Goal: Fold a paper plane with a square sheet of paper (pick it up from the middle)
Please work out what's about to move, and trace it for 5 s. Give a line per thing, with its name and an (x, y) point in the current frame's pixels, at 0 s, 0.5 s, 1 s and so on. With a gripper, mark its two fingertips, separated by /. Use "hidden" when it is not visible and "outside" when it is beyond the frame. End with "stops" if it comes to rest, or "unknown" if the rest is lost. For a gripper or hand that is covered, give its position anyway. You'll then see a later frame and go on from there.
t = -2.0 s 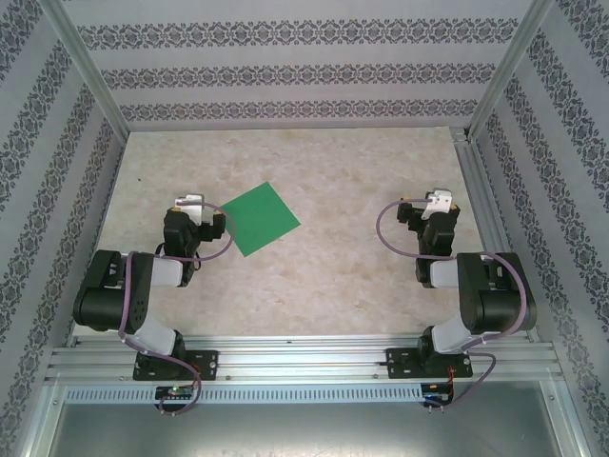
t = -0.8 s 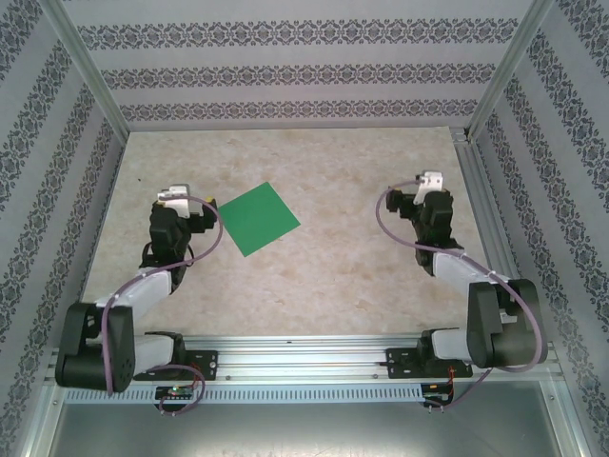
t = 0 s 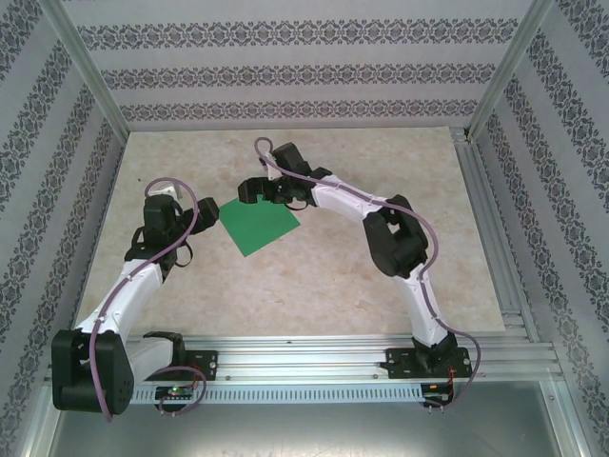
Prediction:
green square paper sheet: (257, 218) (258, 219) (304, 236) (311, 237) (310, 237) (309, 237) (308, 237) stops
robot's left gripper: (182, 217)/(211, 204) (186, 219)/(215, 207) (196, 221)/(223, 210) (205, 224)/(231, 213) (203, 215)/(231, 207) stops
robot's right gripper: (242, 196)/(266, 196) (247, 209)/(273, 211) (287, 235)/(315, 238) (289, 213)/(321, 216) (294, 232)/(323, 236) (297, 235)/(322, 238) (297, 235)/(324, 236) (290, 233)/(321, 235) (293, 233)/(317, 235) (296, 234)/(316, 235) (288, 230)/(318, 231)

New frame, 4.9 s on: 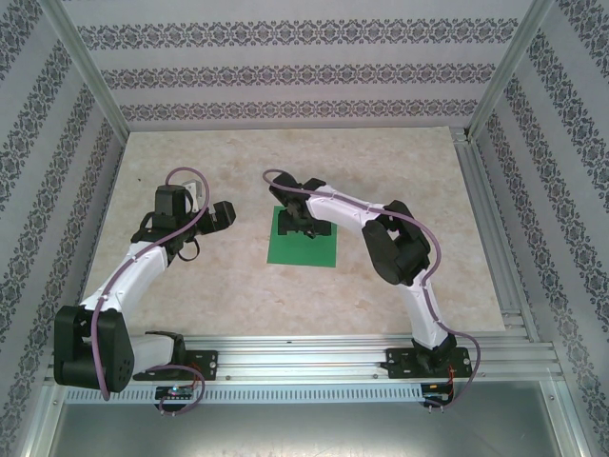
green square paper sheet: (304, 237) (303, 237) (301, 237) (301, 237) (301, 237) (298, 237) (315, 258) (315, 258) (315, 258) (311, 257) (300, 241)
robot's right gripper: (289, 231)/(319, 232) (289, 234)/(315, 235) (293, 234)/(313, 234) (283, 239)/(314, 239) (285, 242)/(311, 242) (289, 243)/(309, 242) (308, 266)/(329, 260) (294, 256)/(324, 250) (295, 256)/(323, 252) (298, 255)/(316, 252) (291, 232)/(307, 232)

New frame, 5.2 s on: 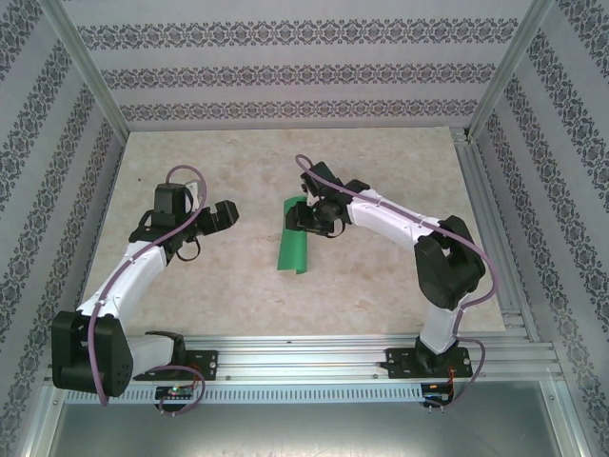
green square paper sheet: (295, 235) (310, 248) (315, 251) stops
robot's left gripper: (207, 222)/(235, 212) (234, 227)/(261, 220) (255, 227)/(278, 222) (275, 228)/(286, 225) (286, 231)/(290, 229) (297, 235)/(298, 235) (298, 237)/(299, 236) (299, 237)/(300, 236) (307, 243)/(308, 243) stops
robot's right gripper: (290, 227)/(304, 231) (307, 239)/(326, 246) (319, 242)/(339, 248) (319, 245)/(340, 252) (316, 243)/(338, 251) stops

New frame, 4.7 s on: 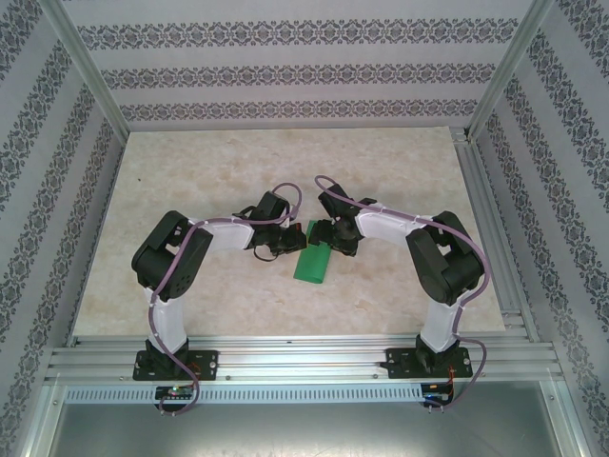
robot's left gripper: (306, 247)/(306, 247) (305, 247)/(305, 247) (305, 247)/(305, 247) (305, 247)/(306, 247) (306, 244)/(308, 243) (307, 235)/(309, 235) (309, 244)/(309, 244) stops
robot's right gripper: (315, 244)/(338, 251) (314, 243)/(338, 251) (320, 246)/(341, 254) (323, 249)/(340, 255) (323, 249)/(341, 255) (323, 249)/(341, 255) (323, 249)/(341, 255) (323, 249)/(341, 255) (323, 236)/(337, 241) (317, 246)/(321, 248) (320, 252)/(325, 255)

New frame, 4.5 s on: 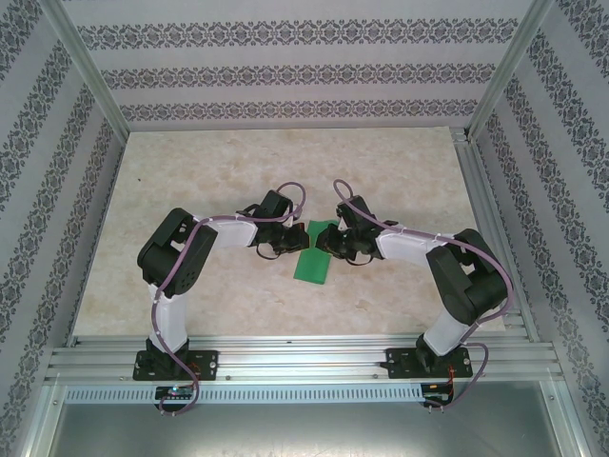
robot's right gripper: (317, 246)/(321, 249) (320, 252)/(325, 255) (319, 249)/(324, 252) (320, 260)/(327, 264) (316, 266)/(323, 270) (319, 265)/(326, 269) (312, 270)/(320, 274) (311, 267)/(318, 271) (312, 278)/(319, 282) (312, 281)/(319, 285) (317, 266)/(324, 270)

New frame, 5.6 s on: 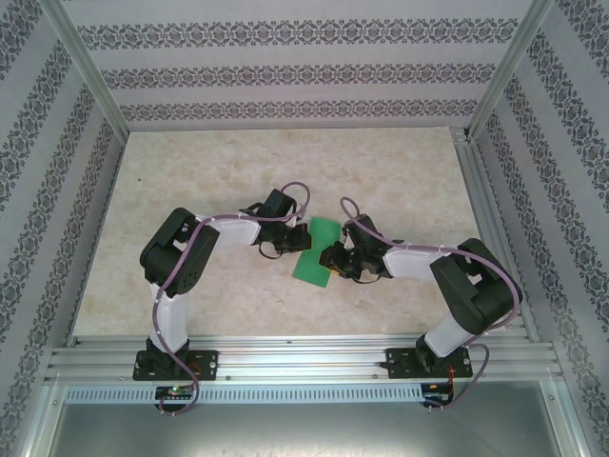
robot's right gripper: (320, 264)/(326, 268) (321, 254)/(328, 258) (322, 247)/(330, 251) (326, 248)/(333, 252) (324, 232)/(331, 237) (328, 237)/(335, 242) (326, 232)/(333, 237) (326, 218)/(334, 223) stops

